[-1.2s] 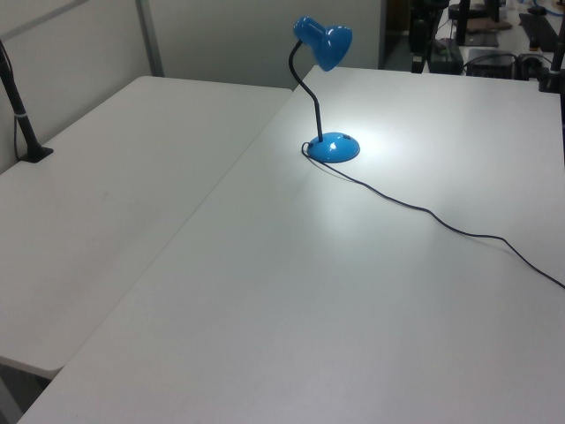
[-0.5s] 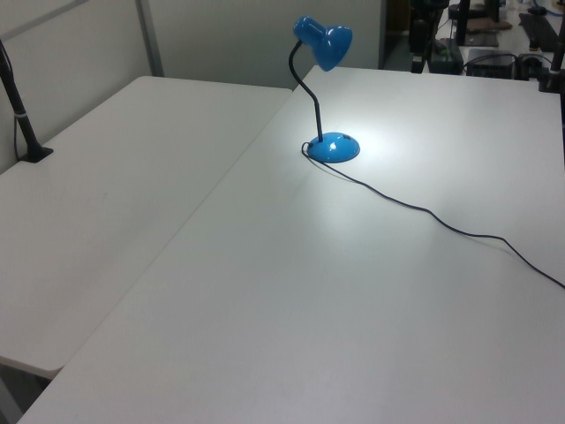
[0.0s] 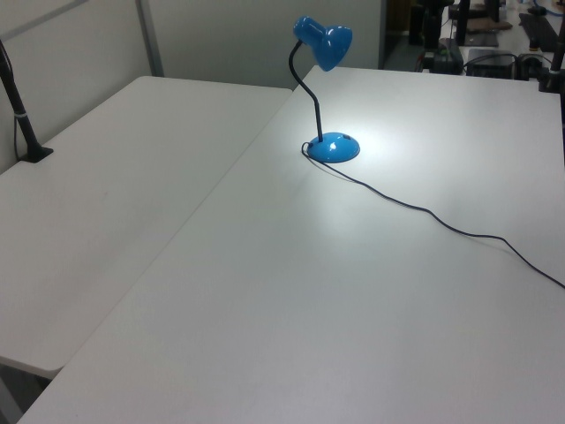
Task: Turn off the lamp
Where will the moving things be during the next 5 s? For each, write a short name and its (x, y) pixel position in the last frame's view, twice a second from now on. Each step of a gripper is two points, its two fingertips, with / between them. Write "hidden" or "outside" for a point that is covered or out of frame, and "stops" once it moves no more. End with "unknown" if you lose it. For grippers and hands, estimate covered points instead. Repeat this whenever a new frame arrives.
gripper: (428, 55)/(427, 69) (448, 51)/(464, 61) (410, 90)/(413, 94) (370, 118)/(370, 118) (353, 130)/(353, 130) (347, 134)/(347, 134) (345, 135)/(345, 135) (345, 135)/(345, 136) (355, 138)/(355, 138) (398, 114)/(399, 116) (455, 59)/(457, 68)

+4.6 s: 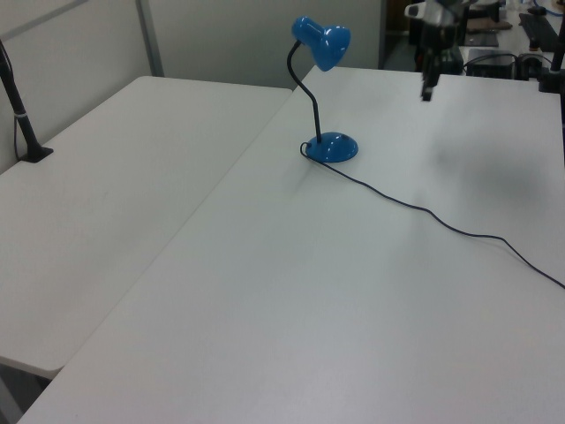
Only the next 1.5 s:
gripper: (424, 98)/(425, 101) (456, 47)/(454, 56) (443, 45)/(432, 56) (438, 47)/(430, 62)

